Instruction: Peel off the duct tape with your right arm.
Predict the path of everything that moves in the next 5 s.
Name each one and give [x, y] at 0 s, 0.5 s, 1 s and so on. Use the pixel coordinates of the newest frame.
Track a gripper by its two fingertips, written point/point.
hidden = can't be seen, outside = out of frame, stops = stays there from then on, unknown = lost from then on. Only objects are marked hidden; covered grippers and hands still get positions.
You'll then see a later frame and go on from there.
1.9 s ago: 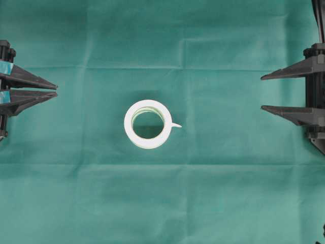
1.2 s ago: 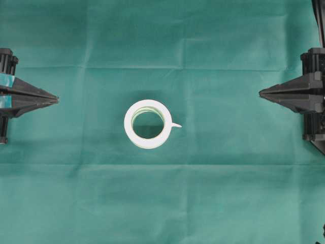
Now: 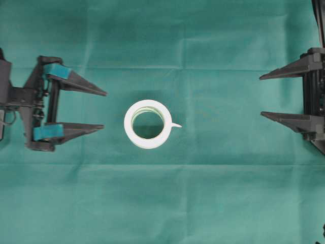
white duct tape roll: [148, 124] [148, 124] [148, 124] [148, 124] [148, 124] [148, 124] [148, 124] [148, 124] [147, 125] [149, 125] [153, 116]
robot's left gripper: [107, 92]/[102, 133] [145, 99]/[141, 139] [153, 106]/[148, 144] [151, 123]/[145, 159] [152, 128]/[146, 161] [154, 132]/[149, 164] [157, 135]/[152, 164] [161, 136]/[157, 164] [151, 145]/[150, 152] [152, 147]/[150, 154] [158, 140]/[157, 148]

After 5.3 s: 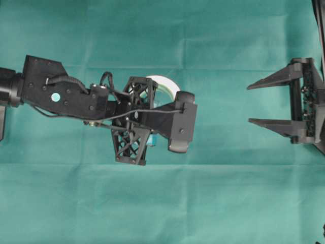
white duct tape roll: [156, 103] [156, 100] [155, 98] [155, 96] [154, 96] [154, 97] [154, 99] [155, 103] [155, 108] [154, 116] [160, 148]
robot's left gripper: [162, 127]/[161, 135] [164, 121]/[163, 129] [163, 118]/[162, 126] [163, 118]/[162, 126] [162, 120]/[160, 128] [161, 120]/[160, 128] [161, 120]/[160, 128] [161, 123]/[160, 131] [160, 138]/[157, 146] [157, 144]/[154, 152] [154, 177]/[151, 186]
robot's right gripper: [251, 123]/[248, 89] [230, 125]/[227, 91] [204, 127]/[202, 95] [188, 127]/[187, 94] [185, 112]/[186, 96] [185, 103]/[185, 103] [185, 104]/[185, 104] [185, 101]/[185, 101] [186, 102]/[186, 102] [188, 98]/[188, 98] [190, 87]/[190, 87]

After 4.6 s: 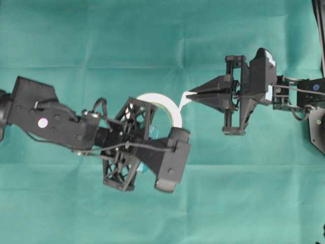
white duct tape roll: [154, 122] [161, 154] [172, 172] [189, 183] [199, 179] [205, 165] [206, 146] [208, 122] [201, 104] [187, 131] [173, 159]
robot's left gripper: [156, 149]/[153, 158] [156, 183]/[152, 191] [161, 202]/[155, 210] [173, 213]/[166, 221] [181, 215]/[175, 223] [187, 196]/[181, 205] [186, 181]/[181, 191] [190, 159]/[185, 169] [186, 138]/[182, 148] [171, 158]/[167, 168] [153, 185]/[148, 194]
robot's right gripper: [189, 95]/[189, 95] [190, 86]/[190, 86] [190, 84]/[190, 84] [188, 83]/[189, 83] [186, 84]/[186, 84] [186, 86]/[186, 86] [187, 86]/[187, 86] [187, 87]/[187, 87] [187, 87]/[187, 87] [184, 79]/[184, 79] [185, 74]/[185, 74]

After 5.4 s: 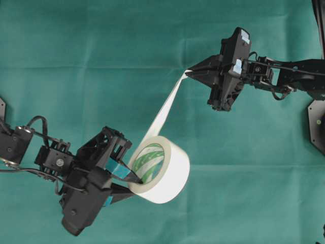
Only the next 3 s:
white duct tape roll: [158, 169] [154, 169] [150, 159] [147, 150] [144, 111] [140, 78] [137, 79]
robot's left gripper: [141, 188]/[136, 196] [138, 187]/[132, 194] [138, 186]/[133, 193] [136, 173]/[131, 181] [135, 134]/[131, 142] [134, 90]/[131, 98] [125, 114]/[121, 121]
robot's right gripper: [188, 73]/[188, 73] [190, 77]/[190, 77] [190, 78]/[190, 78] [191, 89]/[198, 64] [198, 97]/[204, 73] [201, 101]/[206, 77] [201, 102]/[206, 77]

